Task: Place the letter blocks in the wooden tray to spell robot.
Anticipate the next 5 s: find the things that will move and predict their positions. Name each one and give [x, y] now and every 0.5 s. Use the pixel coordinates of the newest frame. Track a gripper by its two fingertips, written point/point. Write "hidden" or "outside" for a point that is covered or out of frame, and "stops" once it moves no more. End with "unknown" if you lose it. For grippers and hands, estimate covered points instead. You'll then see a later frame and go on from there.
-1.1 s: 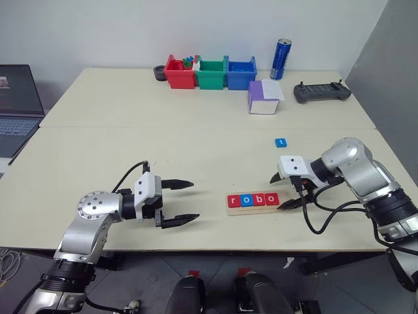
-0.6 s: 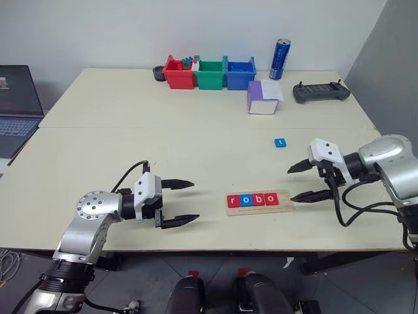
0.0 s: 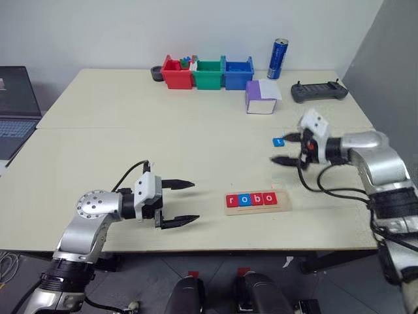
blue letter t block: [279, 142] [279, 142] [277, 142] [282, 145] [297, 153] [311, 161] [316, 177] [313, 188] stops
right gripper: [281, 137]/[270, 159] [284, 131]/[277, 145] [282, 133]/[276, 145] [283, 140]/[279, 149] [297, 149]/[293, 157] [311, 157]/[307, 166] [315, 173]/[311, 181] [319, 172]/[310, 186] [325, 161]/[315, 183] [316, 172]/[317, 195] [309, 183]/[316, 202]

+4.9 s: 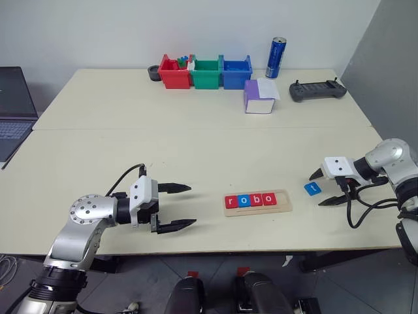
blue letter t block: [313, 189] [307, 193] [291, 193] [285, 196] [283, 198] [279, 198] stops
left gripper: [191, 188]/[197, 220] [190, 189]/[195, 221] [192, 187]/[197, 219] [192, 186]/[197, 218] [191, 186]/[197, 218] [191, 186]/[197, 218] [191, 186]/[197, 218] [192, 186]/[198, 217] [192, 186]/[198, 217] [189, 184]/[195, 216] [175, 178]/[183, 209]
right gripper: [309, 180]/[318, 205] [307, 187]/[312, 200] [292, 188]/[297, 200] [285, 190]/[291, 203] [283, 191]/[289, 204] [278, 192]/[284, 205] [277, 190]/[283, 203] [277, 189]/[283, 202] [276, 186]/[284, 202] [279, 176]/[290, 202] [308, 174]/[314, 200]

